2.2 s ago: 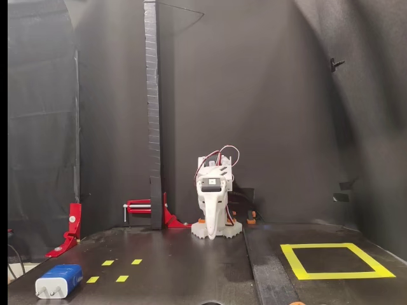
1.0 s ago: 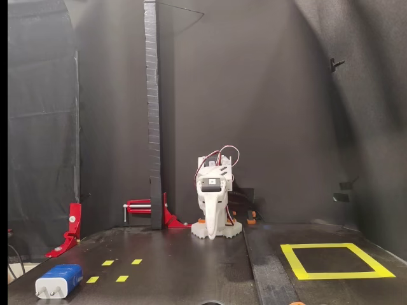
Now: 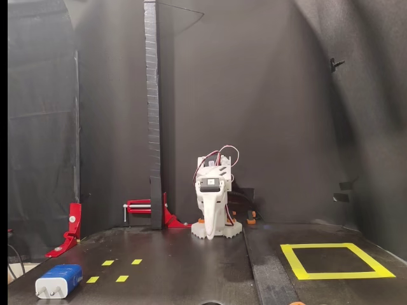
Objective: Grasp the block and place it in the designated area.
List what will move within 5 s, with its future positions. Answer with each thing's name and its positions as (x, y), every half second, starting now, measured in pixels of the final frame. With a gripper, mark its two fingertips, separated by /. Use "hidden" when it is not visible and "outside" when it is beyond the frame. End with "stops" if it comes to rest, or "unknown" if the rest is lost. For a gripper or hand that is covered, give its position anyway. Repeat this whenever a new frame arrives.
gripper: (212, 241)/(212, 241) (209, 214)/(209, 214) (207, 171)/(207, 171) (180, 174)/(180, 174) (128, 176)/(128, 176) (119, 173)/(119, 173) (96, 165)/(96, 165) (46, 194)/(46, 194) (63, 218)/(63, 218) (58, 228)/(58, 228) (57, 230)/(57, 230)

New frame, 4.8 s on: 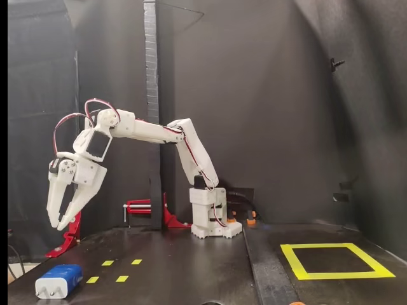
gripper: (57, 229)/(57, 229) (56, 229)/(56, 229) (58, 229)/(58, 229) (49, 228)/(49, 228) (59, 230)/(59, 230) (58, 229)/(100, 239) (55, 229)/(103, 241) (47, 256)/(96, 267) (44, 278)/(92, 289) (46, 283)/(94, 293) (43, 288)/(92, 300)

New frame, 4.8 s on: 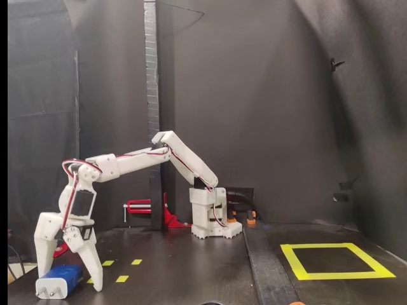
blue and white charger block: (59, 281) (59, 281) (59, 281) (58, 281) (61, 280) (68, 278) (77, 256) (86, 225) (94, 212) (118, 208) (149, 212)
gripper: (44, 287)/(93, 298) (43, 288)/(92, 300) (42, 289)/(80, 298) (43, 293)/(72, 299) (48, 292)/(76, 298) (50, 285)/(77, 291) (63, 267)/(90, 271) (74, 231)/(100, 236) (79, 219)/(106, 224) (107, 212)/(134, 216) (138, 220)/(165, 222)

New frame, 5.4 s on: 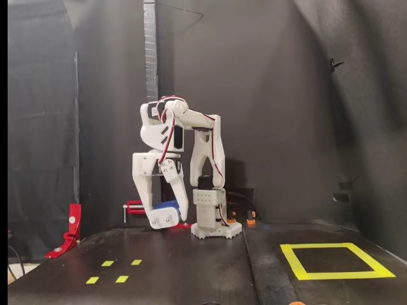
blue and white charger block: (164, 214) (203, 212) (259, 209) (301, 208) (310, 225) (316, 249) stops
gripper: (153, 222)/(180, 223) (183, 222)/(211, 222) (254, 219)/(281, 217) (286, 213)/(312, 212) (296, 231)/(322, 230) (301, 253)/(327, 255) (304, 256)/(330, 258) (302, 252)/(350, 256) (298, 240)/(346, 244) (290, 211)/(338, 210) (289, 214)/(310, 214)

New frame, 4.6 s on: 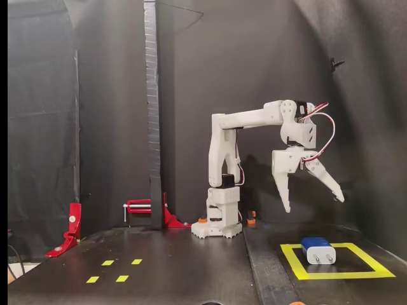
gripper: (290, 209)/(338, 209) (289, 214)/(300, 214) (292, 213)/(292, 213) (290, 212)/(290, 212) (281, 215)/(281, 215) (230, 224)/(230, 224) (200, 225)/(200, 225) (195, 210)/(195, 210) (200, 198)/(200, 198) (206, 215)/(206, 215) (206, 234)/(206, 234)

